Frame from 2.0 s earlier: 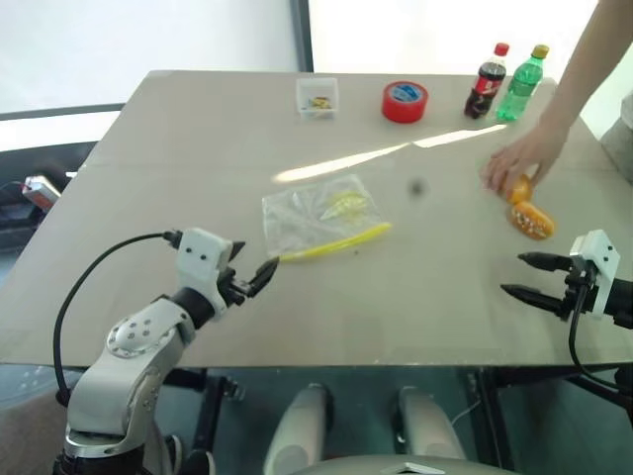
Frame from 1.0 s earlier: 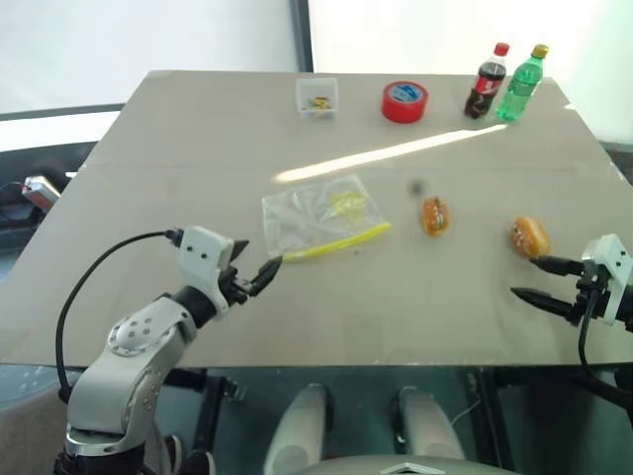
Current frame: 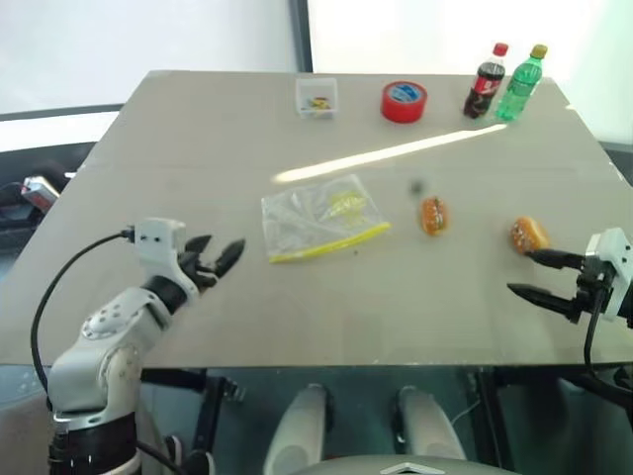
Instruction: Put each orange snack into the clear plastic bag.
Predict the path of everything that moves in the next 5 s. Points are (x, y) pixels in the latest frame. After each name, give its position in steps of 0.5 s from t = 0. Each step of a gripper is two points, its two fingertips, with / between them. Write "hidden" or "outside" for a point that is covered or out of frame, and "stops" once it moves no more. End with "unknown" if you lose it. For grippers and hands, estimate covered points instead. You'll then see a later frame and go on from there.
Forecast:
clear plastic bag with yellow zipper: (321, 218) (325, 218) (345, 219) (356, 221) (344, 223) (330, 219) (334, 193) (330, 190) (330, 191) (334, 193) (337, 193)
left gripper: (212, 236)/(244, 239) (283, 222)/(288, 223) (299, 231)/(304, 232) (318, 224)/(322, 226) (315, 229)/(319, 231) (302, 223)/(306, 225) (310, 181)/(331, 201) (315, 207)/(333, 226) (321, 219)/(328, 226) (319, 218)/(323, 222) (319, 217)/(323, 220)
right gripper: (525, 253)/(506, 285) (480, 228)/(465, 267) (477, 227)/(461, 266) (417, 229)/(402, 264) (397, 216)/(390, 237) (384, 221)/(384, 226) (386, 182)/(384, 186) (381, 180)/(379, 184) (379, 180)/(377, 184) (396, 181)/(381, 206) (382, 203)/(375, 212)

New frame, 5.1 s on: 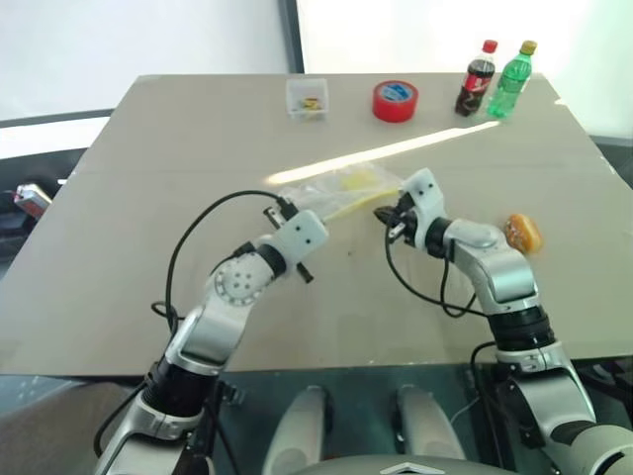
left gripper: (319, 217)/(323, 220) (321, 221)/(325, 224) (324, 227)/(327, 230) (325, 228)/(328, 231) (326, 237)/(329, 240) (325, 238)/(328, 241) (326, 239)/(329, 242) (326, 241)/(329, 244) (327, 240)/(330, 243) (327, 236)/(330, 238) (327, 235)/(330, 237)
right gripper: (377, 209)/(373, 212) (367, 212)/(364, 215) (356, 218)/(353, 220) (354, 222)/(351, 225) (357, 222)/(354, 225) (371, 213)/(368, 216) (378, 206)/(375, 209) (377, 204)/(374, 207) (375, 204)/(371, 208) (368, 202)/(362, 217) (365, 191)/(349, 234)

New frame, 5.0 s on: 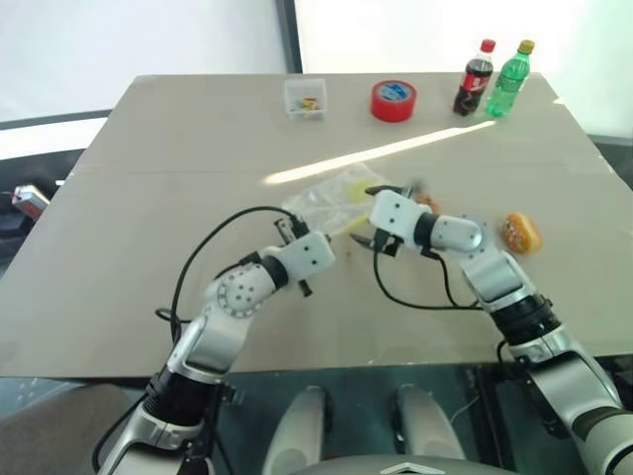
clear plastic bag with yellow zipper: (339, 201) (339, 201) (342, 200) (346, 199) (349, 197) (350, 197) (350, 196) (348, 192) (356, 187) stops
left gripper: (327, 235)/(330, 237) (326, 236)/(329, 238) (327, 234)/(330, 237) (329, 233)/(332, 236) (330, 231)/(333, 234) (333, 231)/(336, 234) (333, 231)/(336, 234) (334, 226)/(336, 229) (335, 216)/(338, 219) stops
right gripper: (365, 191)/(349, 234) (367, 186)/(349, 229) (380, 193)/(360, 225) (395, 200)/(373, 220) (392, 212)/(381, 218) (378, 213)/(375, 217) (360, 205)/(354, 214) (364, 189)/(353, 215) (378, 178)/(369, 210) (371, 178)/(366, 214) (393, 183)/(384, 218)

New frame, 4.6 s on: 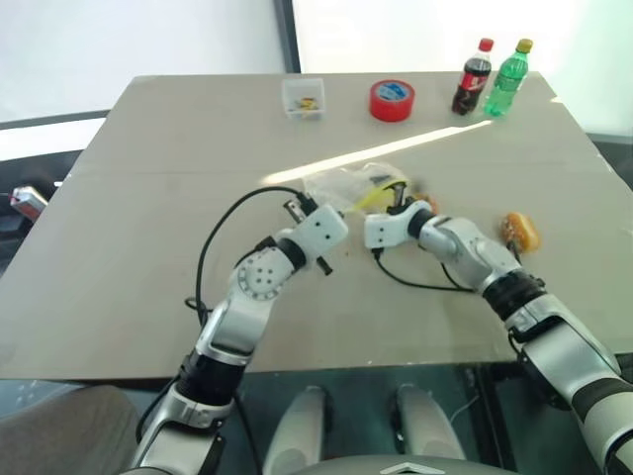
clear plastic bag with yellow zipper: (355, 190) (352, 188) (350, 186) (349, 186) (346, 185) (346, 184) (357, 187) (364, 189) (372, 192) stops
orange bread roll snack: (426, 212) (427, 211) (428, 211) (426, 208) (420, 197) (407, 192) (395, 195) (386, 196) (377, 197) stops
left gripper: (341, 213)/(344, 216) (336, 213)/(339, 216) (331, 214)/(334, 217) (329, 214)/(332, 217) (329, 214)/(332, 217) (330, 213)/(333, 216) (340, 211)/(343, 214) (347, 210)/(350, 213) (354, 210)/(357, 213) stops
right gripper: (370, 178)/(366, 214) (399, 185)/(388, 219) (426, 193)/(409, 222) (434, 201)/(418, 217) (427, 197)/(415, 207) (415, 197)/(406, 203) (408, 200)/(398, 207) (417, 198)/(403, 214) (426, 196)/(407, 220) (479, 202)/(461, 225) (514, 216)/(505, 239)

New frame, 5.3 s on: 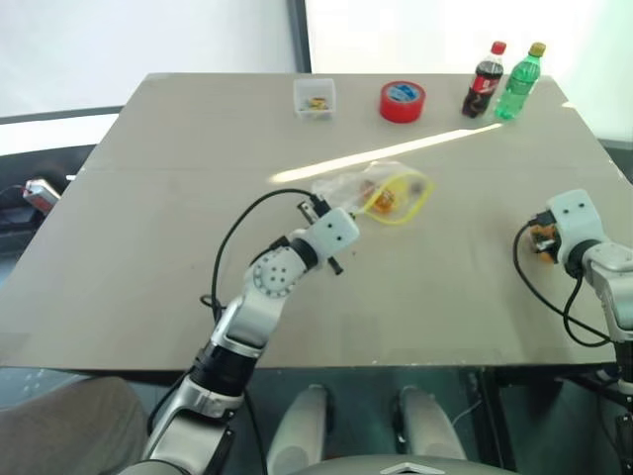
clear plastic bag with yellow zipper: (375, 193) (373, 192) (374, 190) (375, 189) (376, 191) (378, 193) (381, 191) (380, 191) (387, 187) (392, 185) (392, 185)
orange bread roll snack: (378, 197) (376, 196) (373, 194) (371, 194) (378, 195) (384, 197) (385, 198) (383, 197) (387, 207) (390, 213) (389, 213)
orange bread roll snack: (544, 242) (451, 206) (398, 189) (381, 179) (373, 188) (366, 195) (361, 198) (359, 198) (363, 193) stops
left gripper: (352, 213)/(355, 216) (354, 214)/(357, 217) (361, 217)/(364, 220) (364, 220)/(367, 222) (363, 219)/(366, 222) (362, 219)/(365, 222) (362, 217)/(365, 220) (359, 215)/(362, 218) (360, 170)/(362, 173) (359, 146)/(361, 150) (360, 148)/(362, 151)
right gripper: (535, 224)/(532, 248) (451, 196)/(442, 210) (403, 183)/(394, 197) (405, 174)/(393, 190) (439, 178)/(417, 198) (461, 178)/(434, 207) (435, 174)/(432, 192) (435, 174)/(436, 182) (446, 142)/(437, 162) (431, 120)/(410, 163) (407, 128)/(393, 161)

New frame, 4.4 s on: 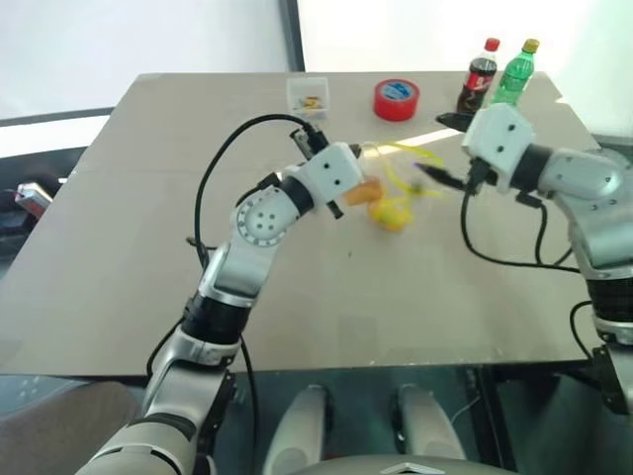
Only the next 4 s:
clear plastic bag with yellow zipper: (392, 185) (392, 185) (392, 185) (393, 185) (393, 187) (397, 193) (402, 194) (396, 205) (389, 216)
orange bread roll snack: (390, 213) (389, 213) (389, 213) (389, 213) (387, 212) (399, 213) (409, 212) (408, 204) (405, 196)
orange bread roll snack: (363, 192) (363, 192) (364, 191) (364, 191) (363, 193) (369, 201) (375, 206) stops
left gripper: (359, 145)/(361, 149) (360, 147)/(362, 151) (360, 149)/(362, 152) (361, 150)/(363, 153) (363, 155)/(365, 157) (359, 158)/(361, 161) (357, 159)/(359, 162) (342, 190)/(358, 200) (321, 218)/(350, 236)
right gripper: (435, 119)/(413, 163) (412, 127)/(397, 161) (389, 134)/(380, 159) (370, 141)/(367, 157) (374, 151)/(373, 158) (420, 161)/(418, 166) (453, 161)/(451, 166) (462, 187)/(451, 203) (480, 215)/(451, 249)

